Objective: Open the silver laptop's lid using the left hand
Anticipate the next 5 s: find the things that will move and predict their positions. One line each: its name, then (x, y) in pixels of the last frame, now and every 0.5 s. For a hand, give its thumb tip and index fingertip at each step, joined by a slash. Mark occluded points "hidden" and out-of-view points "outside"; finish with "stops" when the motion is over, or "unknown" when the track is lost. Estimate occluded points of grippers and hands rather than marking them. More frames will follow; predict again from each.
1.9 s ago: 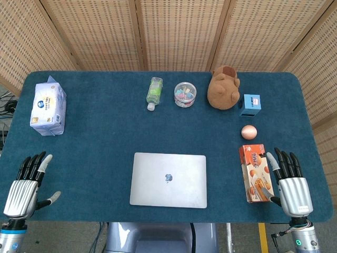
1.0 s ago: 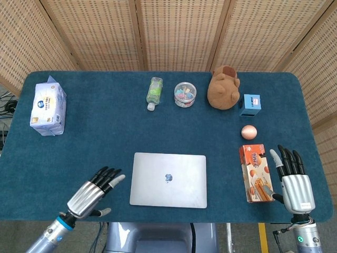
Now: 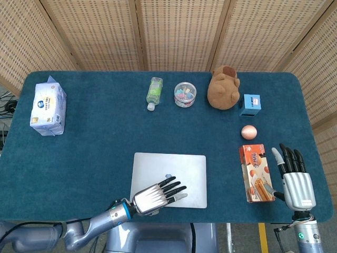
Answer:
silver laptop: (168, 180) (168, 180) (168, 180) (169, 180) (170, 176) (172, 169) (172, 159) (170, 152) (169, 150) stops
left robot hand: (160, 211)/(187, 195) (167, 210)/(194, 198) (171, 208)/(197, 196) (173, 207)/(199, 193) (172, 204)/(198, 191) (173, 196)/(199, 183) (172, 180)/(196, 163) (170, 166)/(190, 144) (168, 161)/(185, 138) (167, 159)/(185, 136) (166, 156)/(184, 133)
right robot hand: (265, 184)/(273, 149) (265, 184)/(273, 148) (265, 184)/(274, 148) (265, 184)/(273, 148) (265, 184)/(273, 148) (265, 185)/(273, 148) (265, 185)/(272, 148) (263, 186)/(270, 149) (254, 187)/(256, 153) (231, 184)/(219, 165) (219, 184)/(205, 172)

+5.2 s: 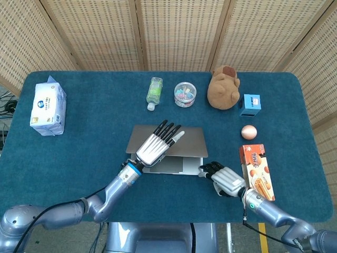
silver laptop: (167, 149) (166, 149) (166, 148) (167, 147) (168, 146) (170, 142) (171, 137) stops
left robot hand: (166, 154)/(184, 132) (166, 153)/(184, 131) (166, 148)/(184, 125) (170, 138)/(186, 115) (172, 127)/(187, 104) (173, 118)/(187, 94) (175, 110)/(188, 85) (176, 105)/(189, 80) (178, 102)/(190, 74) (179, 96)/(191, 67) (161, 92)/(174, 50)
right robot hand: (214, 184)/(199, 175) (207, 185)/(193, 177) (206, 185)/(193, 177) (205, 185)/(191, 178) (203, 186)/(189, 179) (201, 186)/(187, 180) (199, 185)/(186, 179) (199, 184)/(185, 179) (198, 184)/(184, 179) (198, 184)/(185, 179) (201, 180)/(183, 169)

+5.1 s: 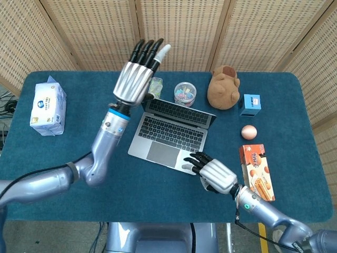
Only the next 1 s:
left robot hand: (156, 92)/(170, 46) (88, 115)/(78, 71) (48, 159)/(29, 117)
right robot hand: (201, 179)/(182, 167) (250, 172)/(246, 145) (266, 180)/(277, 144)

